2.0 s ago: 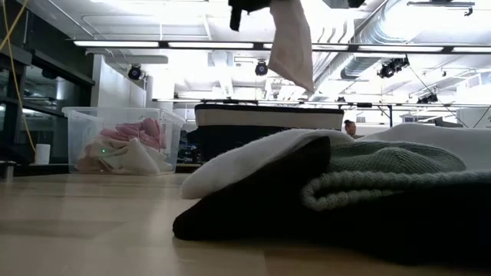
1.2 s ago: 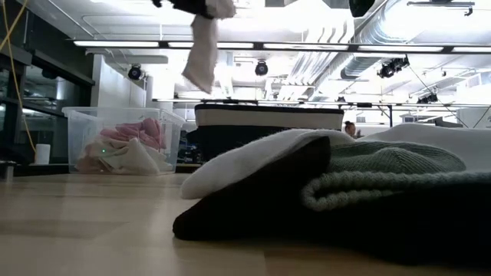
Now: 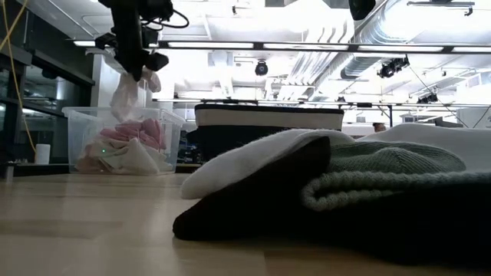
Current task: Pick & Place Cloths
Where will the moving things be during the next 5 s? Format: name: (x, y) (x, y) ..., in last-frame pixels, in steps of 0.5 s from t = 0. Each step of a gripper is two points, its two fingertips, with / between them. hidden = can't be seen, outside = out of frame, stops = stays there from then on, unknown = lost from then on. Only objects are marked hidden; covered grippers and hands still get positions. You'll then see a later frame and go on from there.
pale pink sock: (131, 91) (129, 109) (126, 121) (124, 125) (125, 129) stops
robot's left gripper: (138, 79)/(138, 79) (136, 95)/(137, 95) (124, 119)/(124, 119) (128, 123)/(128, 123) (134, 136)/(134, 136) (130, 135)/(141, 136) (129, 119)/(143, 119) (141, 92)/(153, 88) (146, 73)/(157, 68) (137, 66)/(148, 62) (145, 49)/(156, 43)
robot's right gripper: outside outside outside outside outside outside outside/(321, 5) outside/(338, 19) (386, 11)/(372, 38) (405, 75)/(392, 100) (412, 124)/(387, 135)

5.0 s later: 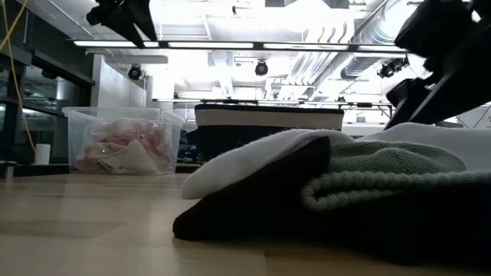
white sock: (357, 156) (357, 156) (357, 156) (357, 156) (357, 154) (361, 152) (362, 151) (364, 132) (367, 87) (366, 56) (374, 59)
robot's left gripper: (145, 49)/(156, 43) (155, 44)/(166, 36) (160, 52)/(172, 45) (161, 52)/(172, 46) (161, 52)/(173, 45) (161, 52)/(173, 45) (161, 52)/(173, 45) (164, 51)/(175, 43) (164, 51)/(175, 43) (167, 50)/(178, 42) (166, 46)/(177, 43)
robot's right gripper: (412, 124)/(387, 135) (469, 96)/(419, 125) outside/(474, 117) outside outside/(477, 147) outside/(471, 136) outside/(489, 134) outside (396, 1)/(395, 1) outside (384, 20)/(384, 20)

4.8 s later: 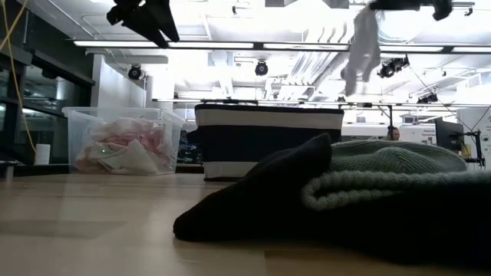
white sock: (363, 50) (390, 72) (369, 101) (371, 128) hidden hidden hidden hidden hidden hidden hidden
robot's left gripper: (167, 48)/(178, 42) (165, 46)/(176, 43) (163, 48)/(172, 46) (164, 62)/(172, 61) (169, 46)/(174, 38) (169, 40)/(172, 30) (169, 40)/(172, 29) (169, 40)/(172, 29) (169, 40)/(171, 29) (180, 49)/(181, 38) (185, 49)/(186, 38)
robot's right gripper: (371, 5)/(371, 6) (387, 32)/(388, 32) (372, 62)/(372, 62) (375, 94)/(376, 94) (375, 137)/(375, 137) (371, 152)/(371, 152) (364, 149)/(374, 150) (360, 129)/(370, 132) (354, 105)/(360, 113) (364, 86)/(367, 94) (376, 58)/(371, 71)

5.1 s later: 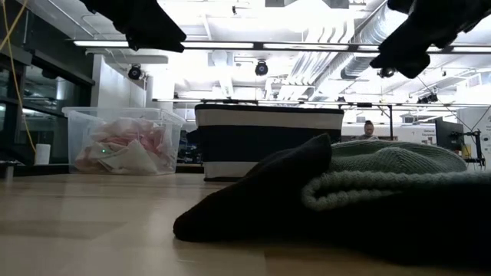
gray-green knit sock: (391, 171) (391, 171) (391, 171) (391, 171) (391, 171) (389, 167) (384, 155) (344, 100) (359, 52) (369, 79) (371, 99)
robot's right gripper: (379, 52)/(372, 66) (430, 86)/(407, 99) (397, 115)/(374, 126) (385, 142)/(366, 154) (379, 145)/(361, 156) (370, 155)/(360, 162) (356, 116)/(356, 116) (339, 14)/(339, 14) outside (371, 21)/(372, 21) (371, 40)/(371, 40)

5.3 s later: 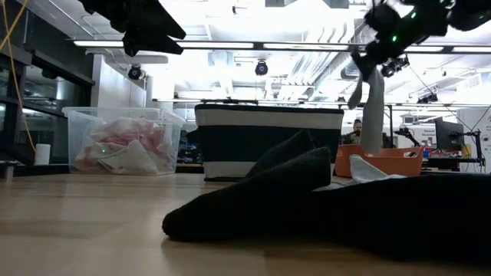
gray-green knit sock: (371, 110) (377, 134) (374, 140) (367, 138) (370, 143) (376, 150) (379, 156) stops
robot's right gripper: (367, 59)/(368, 59) (364, 105)/(364, 105) (361, 121)/(362, 121) (354, 91)/(354, 91) (360, 115)/(360, 115) (371, 134)/(371, 134) (366, 153)/(366, 153) (362, 154)/(366, 154) (350, 143)/(363, 143) (355, 140)/(363, 140) (379, 133)/(379, 133)

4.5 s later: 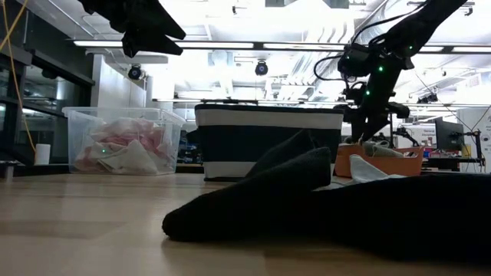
robot's right gripper: (355, 140)/(363, 140) (379, 133)/(379, 133) (390, 146)/(390, 146) (379, 147)/(379, 147) (372, 143)/(372, 143) (368, 154)/(368, 154) (355, 129)/(355, 129) (355, 148)/(355, 148) (360, 161)/(360, 161) (360, 138)/(361, 138) (365, 130)/(365, 130)

